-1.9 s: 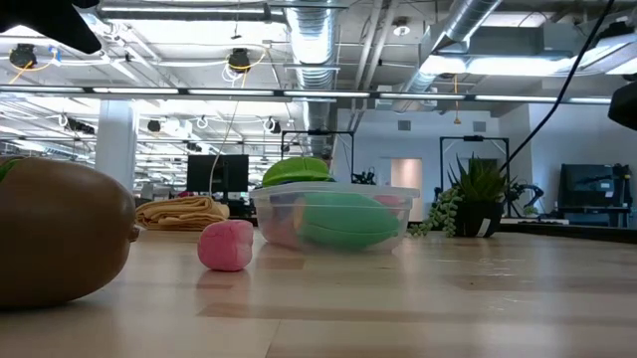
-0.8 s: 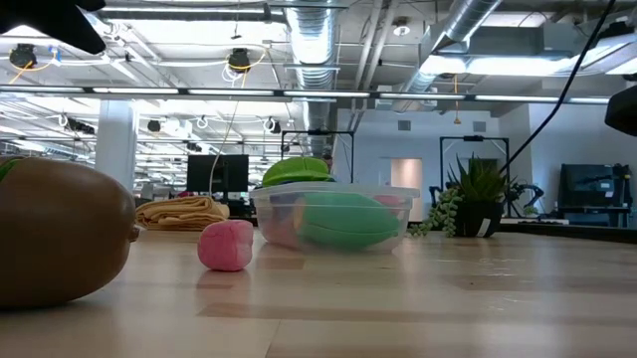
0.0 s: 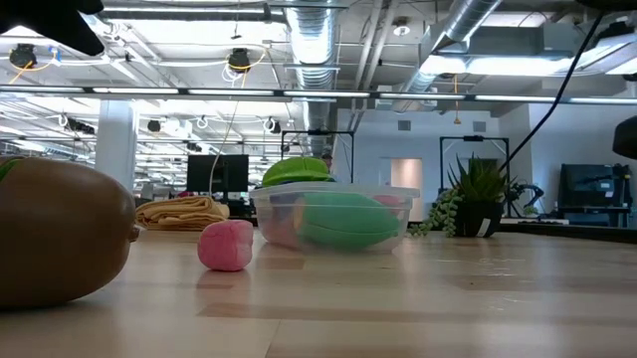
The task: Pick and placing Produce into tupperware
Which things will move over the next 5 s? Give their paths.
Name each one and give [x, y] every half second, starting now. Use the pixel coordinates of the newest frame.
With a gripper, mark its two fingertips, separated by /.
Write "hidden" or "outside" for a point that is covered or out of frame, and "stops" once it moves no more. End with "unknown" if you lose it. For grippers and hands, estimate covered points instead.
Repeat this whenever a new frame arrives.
purple toy grapes: hidden hidden hidden [539, 52] [423, 93] [377, 124] [364, 136] [352, 148] [354, 156] [355, 166] [354, 173]
robot's left gripper: [101, 49]/[98, 11] [101, 49]/[98, 11] [102, 49]/[99, 12] [102, 49]/[98, 12] [107, 47]/[104, 12] [116, 44]/[115, 9] [127, 47]/[130, 17] stops
robot's right gripper: outside outside outside [565, 46]/[529, 89] [420, 92]/[418, 117] [380, 126]/[388, 143] [352, 117]/[365, 139] [347, 147]/[361, 166] [358, 159]/[370, 174] [357, 157]/[372, 176] [357, 145]/[372, 167]

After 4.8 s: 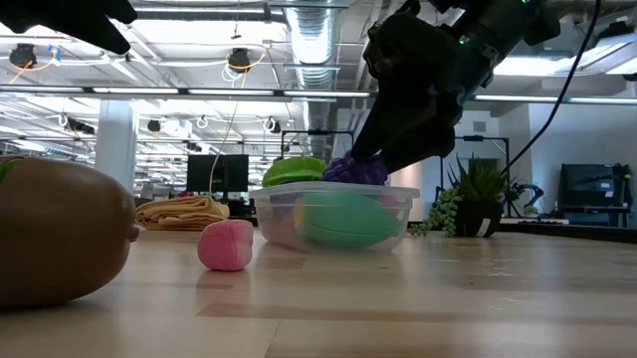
brown toy kiwi: [35, 233] [35, 233] [35, 233] [35, 233] [35, 233] [35, 233] [35, 233] [21, 236] [47, 240] [65, 241] [63, 240]
robot's left gripper: [128, 48]/[132, 20] [128, 48]/[132, 20] [140, 50]/[142, 27] [172, 79]/[169, 56] [177, 95]/[155, 58] [134, 76]/outside [52, 173]/outside [51, 207]/outside [48, 179]/outside [92, 188]/outside [111, 157]/outside
robot's right gripper: [357, 156]/[372, 176] [370, 125]/[384, 149] [456, 73]/[447, 111] [597, 60]/[556, 113] outside outside outside outside outside outside outside

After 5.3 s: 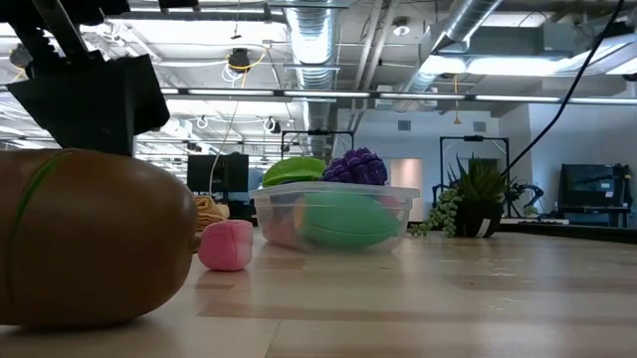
brown toy kiwi: [68, 239] [85, 244] [142, 248] [141, 248] [137, 247] [153, 246] [168, 245] [174, 222] [224, 134] [294, 116] [317, 121]
robot's left gripper: [115, 151]/outside [92, 251]/outside [100, 258]/outside [162, 245]/outside [206, 211]/outside [265, 227]/[95, 179] [260, 276]/[84, 268] [246, 272]/[122, 261] [283, 197]/[187, 147] [333, 153]/[305, 129] [333, 150]/[327, 144]

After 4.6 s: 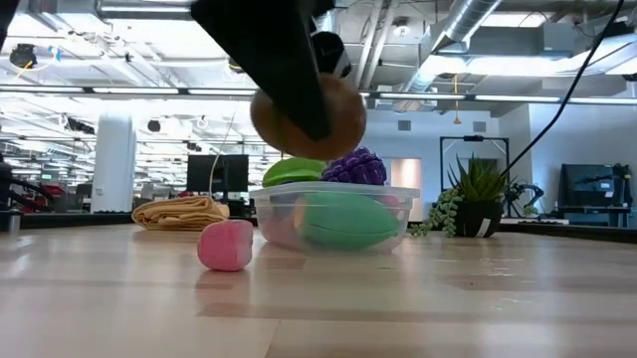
brown toy kiwi: [309, 116] [319, 122] [328, 127] [323, 137] [316, 152] [313, 161] stops
robot's left gripper: [338, 149]/[319, 131] [336, 148]/[332, 143] [337, 146]/[340, 141] [334, 157]/[337, 153] [333, 161]/[338, 156] [336, 159]/[343, 153] [341, 128]/[350, 123] [343, 62]/[352, 46] [319, 8]/outside outside outside
robot's right gripper: outside outside outside outside outside outside outside outside outside/[630, 95] [623, 49]/[576, 88] [531, 24]/[508, 71]

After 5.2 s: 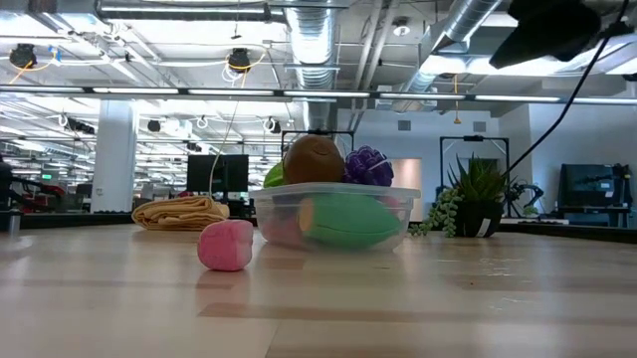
pink plush fruit: [226, 246] [226, 246] [226, 246] [226, 246] [226, 246] [226, 246] [228, 244] [250, 185] [281, 126] [303, 125] [316, 129]
robot's left gripper: outside outside [107, 148]/[109, 122] [158, 224]/[161, 220] [194, 256]/[198, 259] [235, 257]/[242, 267] [250, 260]/[254, 265] [272, 211]/[277, 209] [295, 123]/[300, 117] [320, 135]/[325, 130] [327, 143]/[332, 139]
robot's right gripper: [512, 17]/[493, 68] [474, 35]/[461, 77] [469, 36]/[452, 80] [482, 31]/[459, 80] [482, 32]/[463, 84] [482, 44]/[465, 91] [493, 62]/[475, 102] [499, 68]/[478, 105] [516, 60]/[491, 98] [536, 40]/[509, 86] [596, 93]/[570, 139]

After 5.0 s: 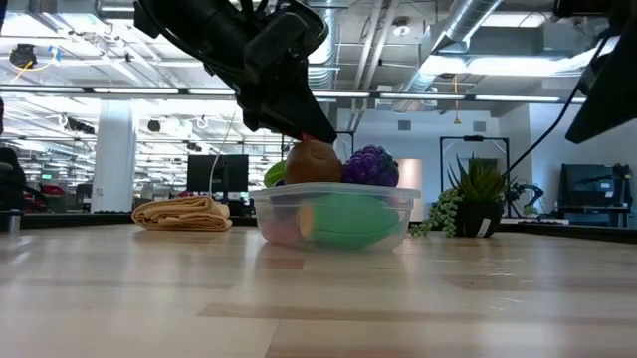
robot's left gripper: [327, 143]/[332, 139] [334, 138]/[342, 132] [346, 96]/[357, 83] outside outside outside outside outside outside outside outside
robot's right gripper: [596, 93]/[570, 139] [595, 98]/[571, 144] [572, 97]/[555, 139] [527, 118]/[517, 145] outside/[461, 10] outside outside outside outside outside/[454, 26] outside/[465, 21]

